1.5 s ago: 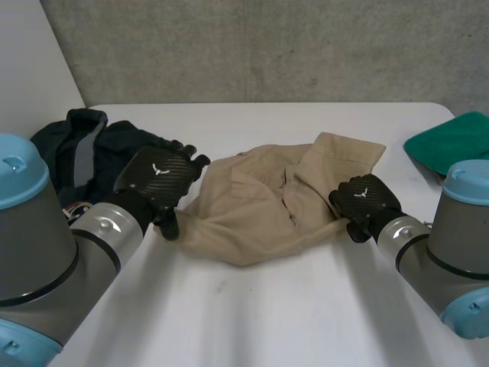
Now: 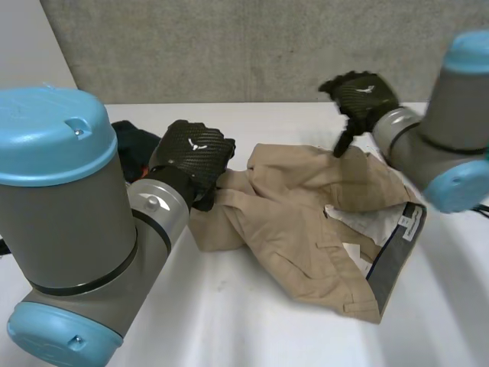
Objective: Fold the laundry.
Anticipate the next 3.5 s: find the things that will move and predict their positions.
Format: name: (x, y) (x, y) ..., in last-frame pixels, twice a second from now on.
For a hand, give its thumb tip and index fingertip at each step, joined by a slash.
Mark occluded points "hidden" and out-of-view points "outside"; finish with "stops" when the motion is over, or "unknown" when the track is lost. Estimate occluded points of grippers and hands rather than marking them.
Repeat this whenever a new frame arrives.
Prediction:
khaki shorts: (315, 222) (309, 201) (304, 179) (295, 170) (275, 207) (254, 245) (256, 224) (252, 231)
left robot hand: (203, 206)/(228, 168) (200, 167)/(220, 136) (197, 128)/(211, 104) (191, 120)/(206, 99) (176, 240)/(209, 202) (160, 360)/(213, 305) (175, 234)/(206, 193) (176, 261)/(208, 222)
right robot hand: (337, 154)/(320, 89) (357, 144)/(338, 96) (376, 133)/(357, 102) (392, 141)/(371, 124) (394, 226)/(368, 206) (396, 310)/(365, 288) (371, 279)/(333, 221) (375, 280)/(355, 259)

